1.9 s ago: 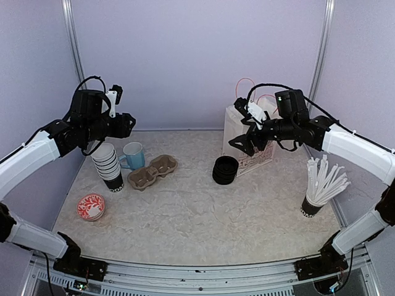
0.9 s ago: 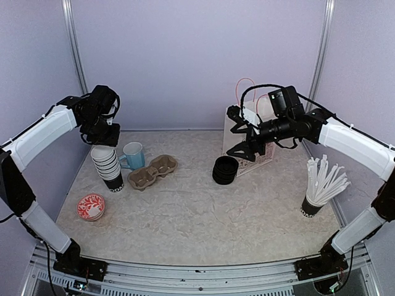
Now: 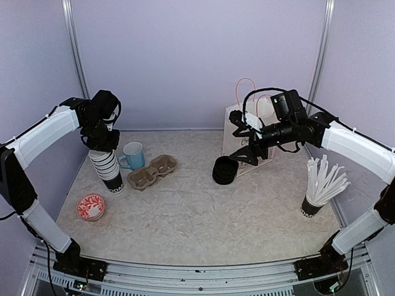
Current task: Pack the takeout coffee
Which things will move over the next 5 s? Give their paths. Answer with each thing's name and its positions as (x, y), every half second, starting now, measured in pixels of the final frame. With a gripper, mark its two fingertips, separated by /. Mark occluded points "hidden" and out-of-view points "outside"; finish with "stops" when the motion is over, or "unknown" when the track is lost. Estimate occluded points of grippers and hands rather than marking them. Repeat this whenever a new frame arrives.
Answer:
black paper cup: (104, 160) (99, 146) (130, 141) (163, 177) (188, 206) (194, 214) stops
robot's left gripper: (110, 150)/(111, 150) (106, 134)/(107, 134) (123, 113)/(123, 113) (172, 176)/(172, 177) (198, 205)/(199, 206) (201, 211)/(205, 219) (165, 171)/(177, 184) (162, 167)/(176, 180) stops
robot's right gripper: (230, 158)/(234, 135) (230, 158)/(234, 136) (229, 159)/(232, 139) (233, 162)/(235, 141) (236, 163)/(240, 146) (236, 172)/(239, 160) (228, 174)/(229, 163) (229, 178)/(229, 169) (229, 174)/(229, 170) (229, 175)/(228, 172) (228, 175)/(228, 173)

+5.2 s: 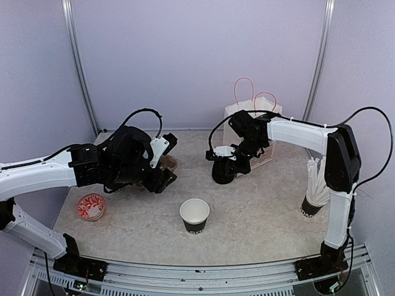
black plastic lid: (225, 163) (211, 144) (210, 138) (210, 136) (211, 137) (207, 138) (193, 154) (182, 198) (190, 206) (192, 207) (195, 208)
robot's left gripper: (161, 165)/(175, 178) (166, 146)/(184, 168) (194, 139)/(211, 163) (196, 132)/(215, 154) (201, 131)/(216, 150) (200, 136)/(213, 154) (178, 157)/(193, 170) (175, 193)/(189, 206) (180, 197)/(194, 211) (183, 199)/(197, 212) (188, 200)/(201, 213)
robot's right gripper: (227, 175)/(227, 174) (214, 148)/(213, 147) (219, 145)/(217, 143) (219, 146)/(218, 144) (219, 146)/(218, 145) (223, 154)/(218, 147) (230, 161)/(229, 152) (226, 171)/(227, 164) (226, 172)/(227, 165) (226, 175)/(227, 167) (228, 177)/(228, 169)

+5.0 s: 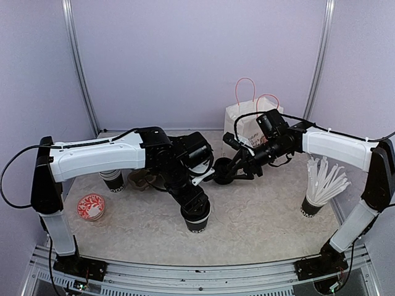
black paper cup: (196, 215) (202, 214) stops
black plastic lid: (195, 208) (202, 206) (204, 206) (204, 205) (204, 206) stops
robot's left gripper: (188, 200)/(201, 213) (193, 192)/(212, 211) (186, 178)/(209, 195) (182, 191)/(200, 194) (188, 202)/(204, 203) (190, 205)/(205, 206) (193, 205)/(205, 205) (192, 204)/(204, 204) (187, 193)/(205, 195) (176, 199)/(186, 198) (181, 202)/(189, 201)
robot's right gripper: (228, 177)/(228, 169) (229, 178)/(230, 169) (229, 179)/(230, 172) (229, 194)/(230, 189) (224, 204)/(225, 202) (217, 206)/(218, 205) (215, 206)/(216, 205) (214, 200)/(215, 199) (214, 192)/(215, 188) (219, 200)/(221, 196) (217, 206)/(218, 202)

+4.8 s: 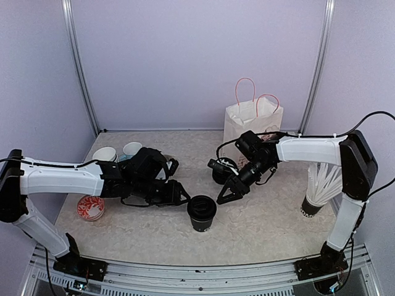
robot's left gripper: (181, 200)/(189, 199) (182, 203)/(190, 202) (184, 202)/(191, 201) (184, 194)/(195, 195) (176, 193)/(191, 193) (172, 217)/(181, 215) (178, 216)/(186, 214) (178, 214)/(185, 213) (181, 211)/(187, 211) (183, 200)/(194, 201) (181, 194)/(195, 196)
robot's right gripper: (218, 203)/(219, 200) (215, 209)/(217, 206) (214, 209)/(215, 208) (213, 218)/(214, 214) (217, 219)/(217, 215) (214, 207)/(214, 203) (212, 208)/(213, 205) (211, 209)/(212, 208) (213, 209)/(214, 208) (218, 216)/(219, 212) (223, 222)/(223, 218)

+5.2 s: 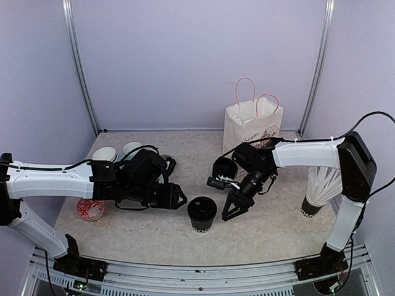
black paper cup: (202, 215) (202, 215) (204, 215) (205, 215) (204, 214) (204, 204) (196, 192) (193, 191) (195, 193) (196, 195) (202, 198)
black plastic lid: (202, 208) (202, 208) (204, 208) (205, 208) (204, 206) (201, 191) (192, 179) (189, 178) (195, 180) (201, 182) (209, 185)
robot's left gripper: (174, 200)/(186, 200) (177, 213)/(188, 211) (182, 217)/(193, 215) (186, 219)/(194, 218) (179, 201)/(188, 201) (179, 194)/(190, 195) (178, 197)/(198, 197) (178, 197)/(201, 191) (182, 199)/(201, 192) (182, 200)/(197, 201) (199, 197)/(210, 214)
robot's right gripper: (224, 218)/(224, 215) (217, 200)/(218, 197) (214, 201)/(215, 198) (214, 203)/(215, 202) (220, 209)/(222, 206) (222, 219)/(223, 215) (224, 220)/(225, 216) (225, 208)/(226, 202) (226, 206)/(227, 200) (226, 181)/(227, 175) (228, 175)/(224, 166)

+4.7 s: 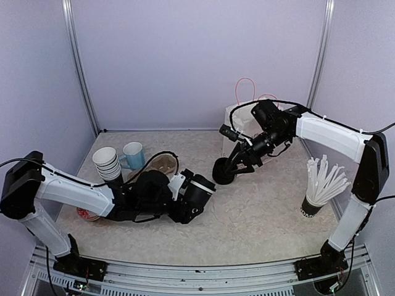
black paper cup: (197, 196) (205, 199) (210, 200) (210, 199) (208, 195) (203, 180) (197, 165) stops
black plastic lid: (204, 183) (213, 187) (218, 188) (218, 187) (215, 183) (208, 169) (199, 156) stops
robot's left gripper: (189, 200)/(202, 209) (200, 199)/(211, 216) (202, 198)/(213, 215) (202, 199)/(214, 215) (201, 198)/(213, 214) (182, 195)/(203, 211) (162, 201)/(187, 213) (153, 199)/(180, 207) (143, 182)/(172, 187) (121, 139)/(151, 139) (97, 139)/(107, 137)
robot's right gripper: (227, 173)/(227, 165) (227, 180)/(222, 171) (222, 191)/(217, 179) (220, 193)/(216, 179) (218, 192)/(215, 180) (208, 177)/(210, 164) (196, 160)/(202, 148) (196, 164)/(203, 152) (194, 161)/(204, 147) (202, 138)/(210, 122) (212, 147)/(217, 129)

